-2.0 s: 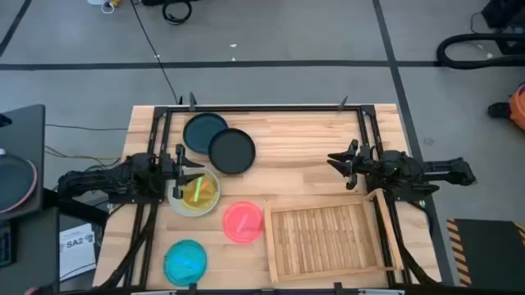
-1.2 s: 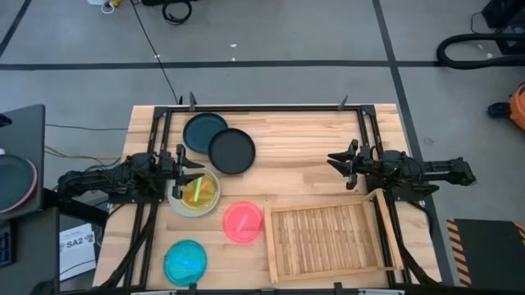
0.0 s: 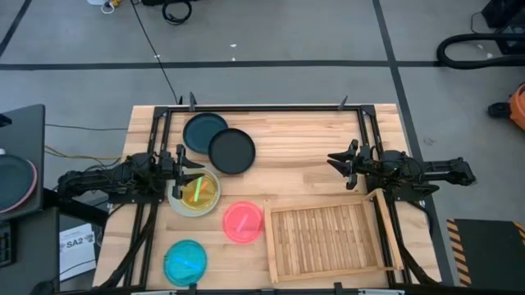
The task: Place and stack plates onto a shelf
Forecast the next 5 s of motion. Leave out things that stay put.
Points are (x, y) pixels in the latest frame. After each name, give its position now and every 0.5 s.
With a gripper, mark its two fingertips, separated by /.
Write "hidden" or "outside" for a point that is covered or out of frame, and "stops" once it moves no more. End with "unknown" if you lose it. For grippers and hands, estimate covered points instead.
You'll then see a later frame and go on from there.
black plate: (232, 151) (232, 151) (232, 151) (232, 151) (232, 151) (232, 151) (232, 151) (232, 151) (235, 152) (239, 154) (243, 156)
robot's right gripper: (327, 160)/(327, 155) (327, 160)/(328, 155) (328, 159)/(329, 152) (331, 157)/(331, 146) (325, 136)/(329, 128) (293, 118)/(299, 110) (266, 113)/(272, 105) (254, 122)/(259, 115) (253, 134)/(258, 126) (254, 145)/(260, 138) (254, 148)/(260, 140)

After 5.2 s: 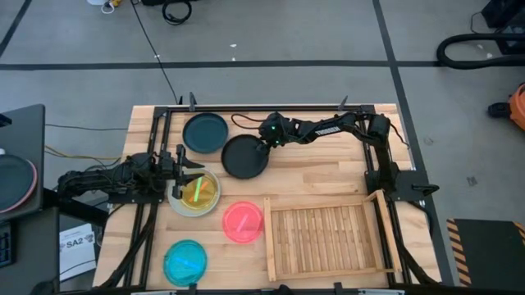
black plate: (244, 157) (247, 159) (249, 161) (252, 159) (266, 148) (291, 165) (319, 189) (338, 209) (344, 220) (350, 232) (353, 239)
robot's right gripper: (254, 148)/(260, 140) (258, 149)/(263, 144) (261, 147)/(261, 147) (261, 144)/(262, 144) (274, 129)/(274, 129) (306, 124)/(307, 123) (330, 160)/(330, 159) (339, 194)/(339, 194) (337, 208)/(336, 207) (338, 213)/(338, 213) (342, 217)/(342, 216)

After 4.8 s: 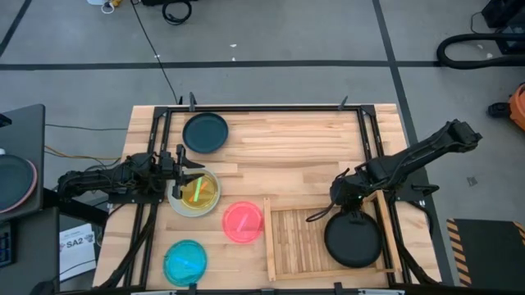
robot's left gripper: (205, 167)/(205, 174) (205, 167)/(205, 174) (205, 167)/(205, 174) (205, 167)/(205, 174) (205, 167)/(205, 174) (197, 147)/(199, 154) (196, 132)/(199, 138) (214, 132)/(218, 137) (218, 141)/(221, 145) (217, 145)/(221, 149) (216, 150)/(220, 154)
robot's right gripper: (343, 216)/(343, 215) (343, 216)/(343, 215) (343, 215)/(342, 212) (339, 215)/(339, 211) (329, 210)/(329, 205) (314, 204)/(313, 198) (294, 173)/(294, 167) (292, 152)/(293, 147) stops

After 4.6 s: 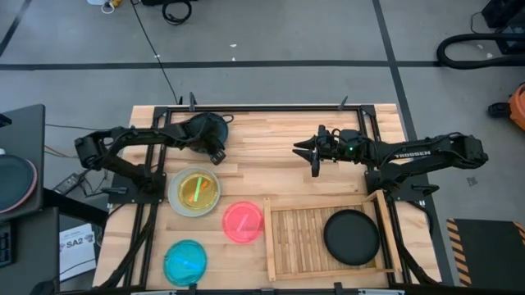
dark teal plate: (205, 133) (205, 133) (205, 134) (220, 133) (243, 131) (252, 130) (251, 131) stops
robot's left gripper: (217, 146)/(221, 150) (216, 150)/(219, 154) (218, 150)/(218, 151) (232, 150)/(232, 150) (250, 152)/(250, 152) (248, 155)/(248, 156) stops
robot's right gripper: (293, 150)/(294, 146) (293, 150)/(294, 146) (293, 150)/(294, 146) (295, 137)/(298, 134) (300, 125)/(302, 124) (289, 132)/(291, 132) (281, 134)/(283, 134) (270, 134)/(271, 134) (265, 123)/(267, 122) (275, 120)/(278, 119) (269, 127)/(273, 126)

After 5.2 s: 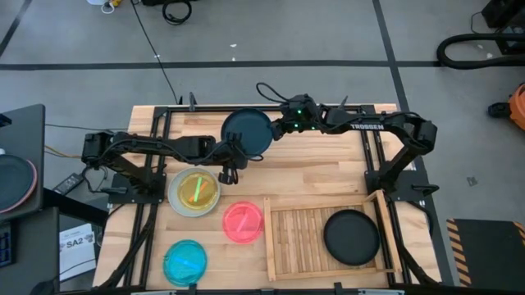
dark teal plate: (247, 133) (246, 130) (249, 129) (259, 112) (278, 114) (304, 153) (331, 199) (344, 217) (353, 229) (354, 234) (354, 236)
robot's right gripper: (267, 127)/(270, 126) (268, 125)/(269, 125) (269, 121)/(270, 121) (279, 101)/(279, 101) (295, 101)/(295, 100) (322, 138)/(322, 138) (335, 175)/(335, 175) (348, 196)/(348, 196) (352, 204)/(352, 203) (353, 208)/(353, 207) (353, 209)/(353, 207)

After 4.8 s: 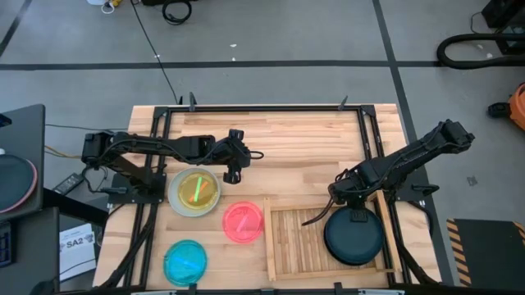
robot's left gripper: (250, 152)/(249, 160) (250, 152)/(249, 160) (250, 152)/(249, 160) (250, 152)/(249, 160) (250, 159)/(249, 168) (229, 192)/(228, 201) (192, 194)/(193, 203) (176, 184)/(179, 191) (180, 179)/(185, 185) (187, 174)/(192, 180) (187, 173)/(191, 179)
robot's right gripper: (353, 209)/(353, 207) (353, 209)/(352, 205) (351, 209)/(351, 201) (349, 206)/(349, 198) (333, 198)/(333, 190) (303, 191)/(303, 183) (295, 191)/(295, 182) stops

